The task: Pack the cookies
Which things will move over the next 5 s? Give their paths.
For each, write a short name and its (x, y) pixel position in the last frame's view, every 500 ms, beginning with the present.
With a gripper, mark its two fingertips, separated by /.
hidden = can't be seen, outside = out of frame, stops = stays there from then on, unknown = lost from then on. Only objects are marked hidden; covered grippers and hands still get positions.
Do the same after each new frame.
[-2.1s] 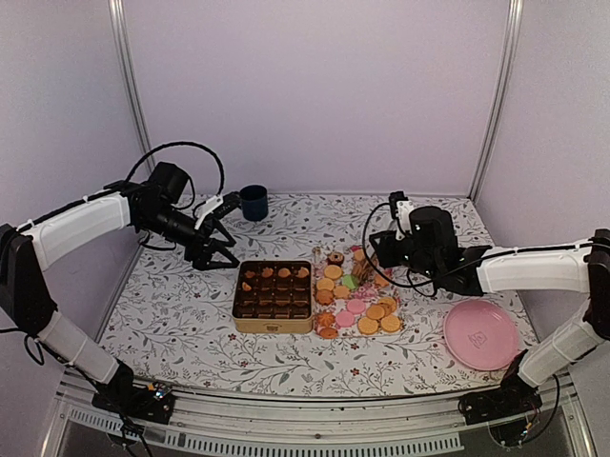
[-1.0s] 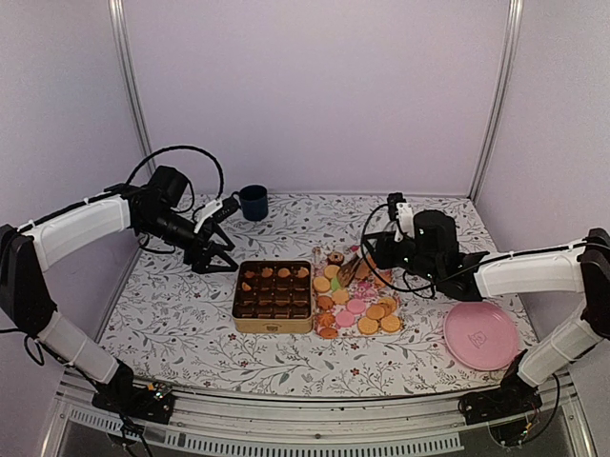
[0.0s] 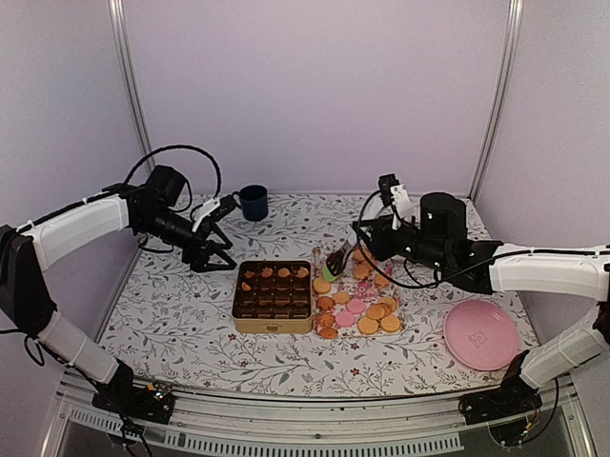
metal tongs with white handle: (359, 235) (294, 229) (273, 238) (273, 236) (309, 230) (353, 248) (353, 256) (351, 261) (351, 247) (306, 214) (317, 219)
green round cookie: (330, 272) (273, 270) (265, 281) stops
orange flower-shaped cookie: (341, 297) (341, 297) (341, 297) (341, 297) (341, 297) (341, 297) (341, 297) (340, 298) (335, 287) (291, 256) (288, 266)
robot's left gripper: (230, 247)/(234, 266) (216, 252)/(222, 268) (210, 254)/(217, 270) (211, 254)/(217, 270) (211, 254)/(217, 269) (212, 250)/(218, 265) stops
robot's right gripper: (353, 226)/(360, 224) (280, 215)/(286, 211) (265, 236)/(271, 230) (263, 237)/(272, 229) (288, 225)/(298, 218) (345, 245)/(355, 239) (344, 249)/(356, 243) (343, 254)/(354, 249) (348, 239)/(356, 236) (291, 212)/(298, 208) (282, 235)/(288, 230)

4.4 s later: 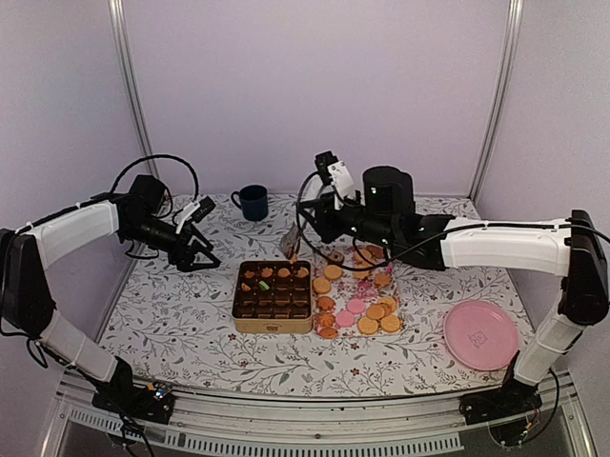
metal tongs with white handle: (305, 213) (316, 219) (327, 224) (338, 229) (343, 253) (339, 264) (339, 257) (340, 241) (337, 244) (330, 260) (327, 266)
orange flower-shaped cookie: (292, 255) (288, 265) (285, 275) (281, 285) stops
robot's right gripper: (298, 207)/(305, 203) (282, 235)/(289, 230) (280, 234)/(290, 227) (323, 219)/(334, 212) (334, 245)/(345, 239) (327, 256)/(340, 249) (326, 257)/(336, 252) (329, 243)/(337, 238) (324, 239)/(331, 235) (313, 260)/(325, 252) (315, 260)/(328, 251)

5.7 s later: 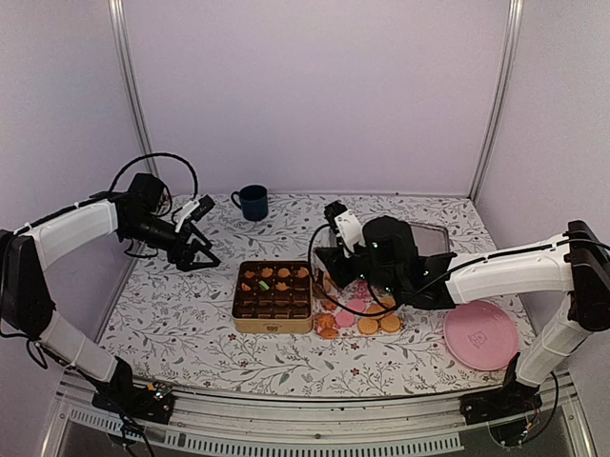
metal tongs with white handle: (329, 264) (317, 265) (313, 261) (324, 253) (325, 254) (327, 255) (330, 230) (328, 198) (283, 166) (266, 162) (252, 169)
robot's left gripper: (210, 247)/(218, 263) (210, 247)/(218, 263) (211, 245)/(218, 261) (212, 245)/(219, 261) (213, 246)/(220, 261) (213, 246)/(220, 262) (216, 247)/(222, 263) (242, 251)/(244, 266) (261, 219)/(252, 226) (260, 220)/(249, 222) (255, 219)/(255, 219)
robot's right gripper: (316, 252)/(331, 243) (316, 255)/(332, 246) (328, 259)/(338, 253) (333, 224)/(342, 221) (338, 249)/(345, 244) (343, 256)/(347, 252) (348, 253)/(348, 253) (350, 210)/(350, 210) (292, 193)/(292, 193) (272, 192)/(272, 192) (258, 199)/(258, 199)

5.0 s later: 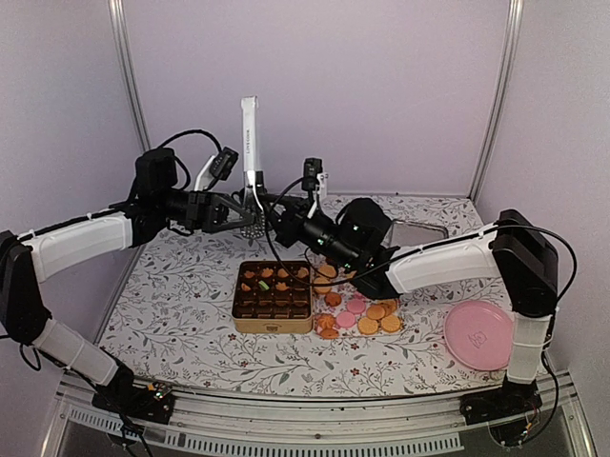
metal tongs with white handle: (252, 169) (261, 184) (282, 216) (294, 241) (293, 250) (291, 254) (300, 258) (330, 254) (372, 237) (379, 240) (382, 247)
robot's left gripper: (255, 219)/(255, 220) (259, 232)/(259, 232) (268, 271)/(268, 271) (266, 288)/(266, 288) (265, 292)/(265, 292) (262, 295)/(262, 295) (263, 291)/(263, 294) (260, 262)/(260, 289) (238, 242)/(243, 267) (220, 243)/(228, 265) (220, 244)/(228, 266)
robot's right gripper: (258, 199)/(259, 199) (287, 195)/(300, 190) (292, 235)/(302, 218) (306, 226)/(307, 205) (301, 242)/(302, 229) (295, 246)/(297, 236) (298, 244)/(299, 239) (345, 232)/(348, 228) (369, 225)/(376, 220) (367, 235)/(376, 229) (367, 235)/(378, 230)

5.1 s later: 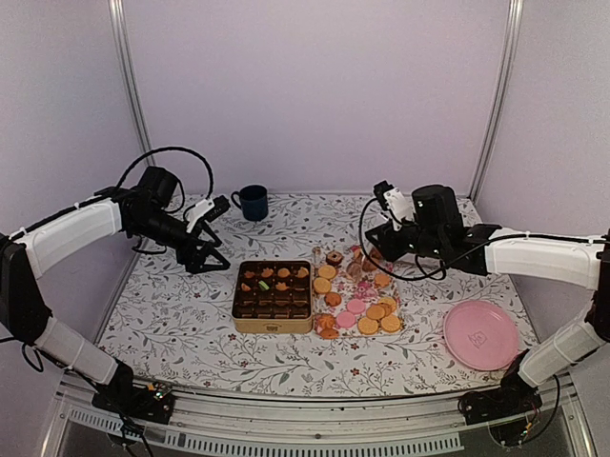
metal tongs with white handle: (382, 248) (375, 243) (367, 239) (360, 235) (352, 230) (326, 233) (324, 250) (323, 255) (324, 257) (334, 270) (349, 289)
orange flower-shaped cookie: (354, 272) (345, 267) (337, 262) (329, 257) (321, 252) (298, 258) (296, 275) (297, 281) stops
robot's right gripper: (367, 234)/(378, 229) (362, 231)/(373, 226) (363, 236)/(374, 232) (367, 247)/(374, 244) (354, 229)/(362, 226) (307, 238)/(314, 233) (306, 245)/(313, 240) (309, 249)/(316, 243) (305, 249)/(314, 242) (314, 232)/(326, 223) (358, 219)/(368, 214)

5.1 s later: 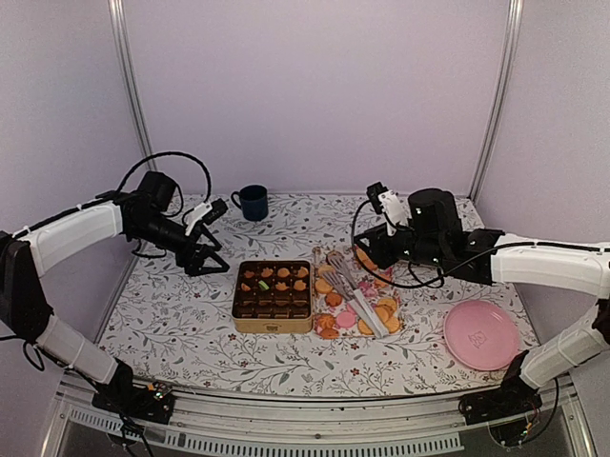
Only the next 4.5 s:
metal tongs with white handle: (354, 295) (354, 297) (354, 297) (354, 297) (354, 297) (355, 297) (356, 297) (356, 297) (353, 290) (349, 275)
robot's left gripper: (221, 249)/(228, 269) (231, 258)/(236, 279) (230, 258)/(236, 279) (230, 258)/(236, 279) (232, 257)/(238, 279) (257, 258)/(259, 283) (256, 259)/(258, 284) (256, 259)/(258, 284) (271, 263)/(269, 291) (277, 255)/(264, 288)
robot's right gripper: (355, 240)/(365, 235) (349, 294)/(364, 286) (347, 312)/(356, 306) (360, 309)/(361, 309) (360, 300)/(360, 300) (355, 289)/(372, 282) (349, 303)/(368, 294) (357, 309)/(365, 304) (359, 298)/(365, 295) (361, 276)/(366, 273)

